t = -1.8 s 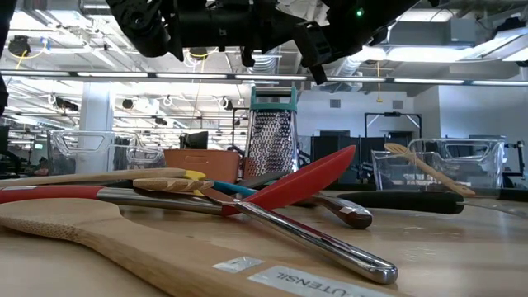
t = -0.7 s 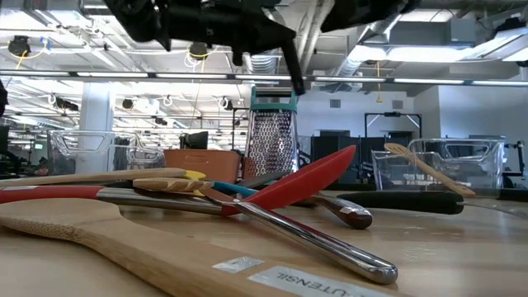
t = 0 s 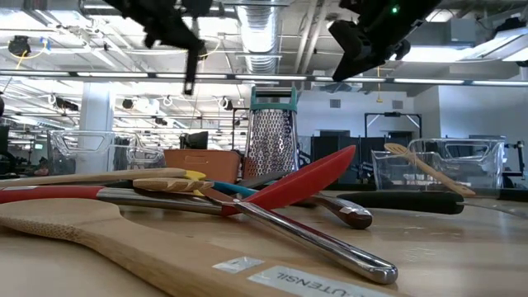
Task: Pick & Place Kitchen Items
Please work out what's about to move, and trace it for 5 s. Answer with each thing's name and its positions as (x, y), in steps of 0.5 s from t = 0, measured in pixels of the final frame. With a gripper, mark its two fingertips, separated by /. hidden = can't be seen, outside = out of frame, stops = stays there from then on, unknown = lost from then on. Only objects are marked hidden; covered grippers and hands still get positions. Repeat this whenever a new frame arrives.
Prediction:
black spatula: (194, 38) (166, 63) (145, 104) (146, 133) (148, 140) (149, 147) (152, 156) stops
robot's left gripper: (198, 49)/(199, 49) (166, 85)/(167, 84) (146, 116)/(147, 115) (140, 145)/(142, 145) (137, 161)/(138, 160) (134, 162)/(143, 159) (141, 137)/(149, 132) (148, 92)/(152, 89) (156, 53)/(156, 53) outside outside

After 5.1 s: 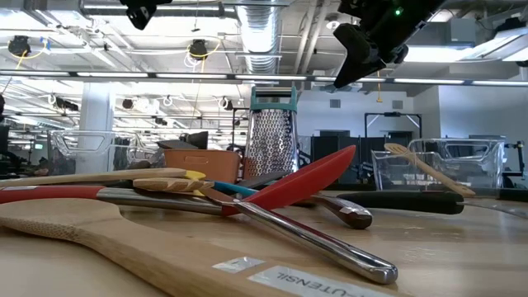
robot's left gripper: outside (170, 2)/(170, 2) (168, 1)/(168, 1) (164, 22)/(164, 22) (122, 95)/(122, 95) (83, 121)/(83, 121) (73, 114)/(73, 114) (69, 118)/(67, 117) (61, 152)/(49, 152) (42, 182)/(26, 185) (48, 192)/(35, 195)

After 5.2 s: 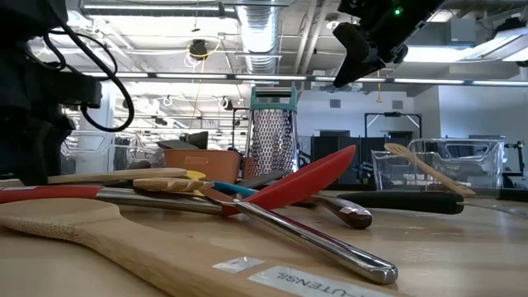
wooden slotted spatula: (96, 177) (88, 176) (90, 159) (103, 97) (131, 46) (182, 25) (210, 20) (212, 5) (214, 6) (227, 13) (238, 18)
robot's left gripper: (50, 192)/(39, 195) (30, 198)/(27, 198) (35, 182)/(32, 181) (92, 111)/(90, 108) (150, 50)/(149, 46) (196, 19)/(195, 16) (228, 16)/(227, 13) outside outside (236, 21)/(236, 19) (254, 19)/(254, 17)
robot's right gripper: (336, 85)/(336, 85) (336, 85)/(336, 85) (336, 85)/(336, 85) (336, 85)/(336, 85) (325, 78)/(325, 78) outside (268, 10)/(268, 11) (272, 16)/(272, 16) (237, 43)/(237, 43) (246, 31)/(246, 31) (247, 42)/(249, 43)

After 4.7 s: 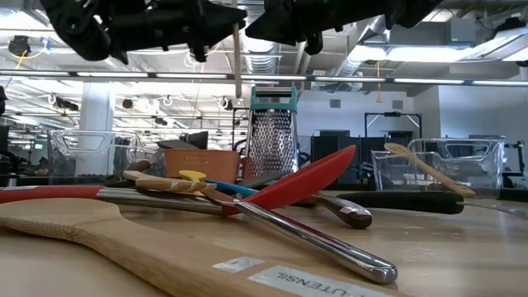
wooden slotted spatula: (235, 17) (240, 18) (244, 20) (245, 24) (246, 28) (247, 32) (247, 34) (247, 35) (254, 31) (260, 28) (279, 26)
robot's left gripper: (245, 20)/(245, 17) (254, 20)/(254, 18) (254, 20)/(255, 17) (254, 20)/(255, 18) (255, 19)/(256, 17) (256, 27)/(257, 24) (256, 28)/(256, 26) (256, 29)/(257, 25) (255, 31)/(257, 22) (255, 26)/(257, 14) (229, 14)/(228, 3)
robot's right gripper: (247, 33)/(247, 33) (248, 43)/(255, 46) (240, 37)/(253, 44) (237, 32)/(246, 38) (230, 46)/(237, 50) (225, 52)/(232, 55) (235, 58)/(236, 58) (234, 56)/(235, 56) (234, 56)/(234, 56) (240, 51)/(240, 51) (266, 51)/(266, 51)

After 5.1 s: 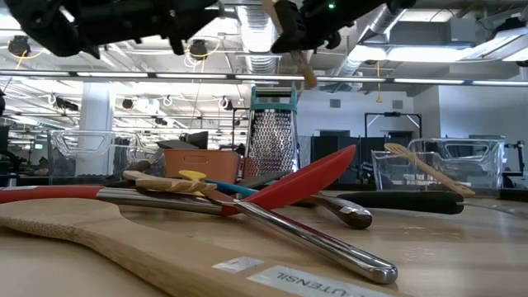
wooden slotted spatula: (284, 26) (333, 43) (377, 91) (397, 116) (403, 125) (406, 131) (413, 155) (418, 167) stops
robot's left gripper: (218, 11)/outside (198, 14)/(196, 3) (199, 14)/(197, 3) (199, 15)/(197, 4) (199, 14)/(197, 4) (199, 15)/(197, 4) (199, 15)/(197, 5) stops
robot's right gripper: (273, 51)/(274, 51) (325, 68)/(326, 68) (374, 118)/(374, 118) (400, 141)/(401, 141) (408, 150)/(408, 150) (407, 154)/(409, 154) (406, 154)/(410, 154) (407, 152)/(411, 152) (386, 125)/(386, 125) (357, 83)/(357, 83) (342, 62)/(342, 63)

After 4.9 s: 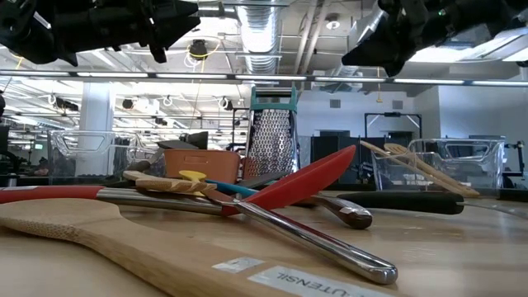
robot's left gripper: (200, 19)/(198, 9) (200, 19)/(198, 8) (200, 19)/(198, 9) (200, 19)/(198, 9) (200, 19)/(198, 9) (201, 24)/(199, 15) (202, 32)/(201, 23) (203, 35)/(201, 26) (203, 36)/(201, 27) (203, 39)/(202, 30) (203, 42)/(202, 33)
robot's right gripper: (342, 62)/(342, 62) (341, 66)/(341, 66) (341, 66)/(341, 66) (342, 68)/(343, 69) (342, 66)/(342, 66) (353, 72)/(353, 72) (363, 55)/(363, 55) (415, 47)/(415, 47) (486, 108)/(489, 114) (470, 181)/(470, 180) (453, 208)/(453, 205)

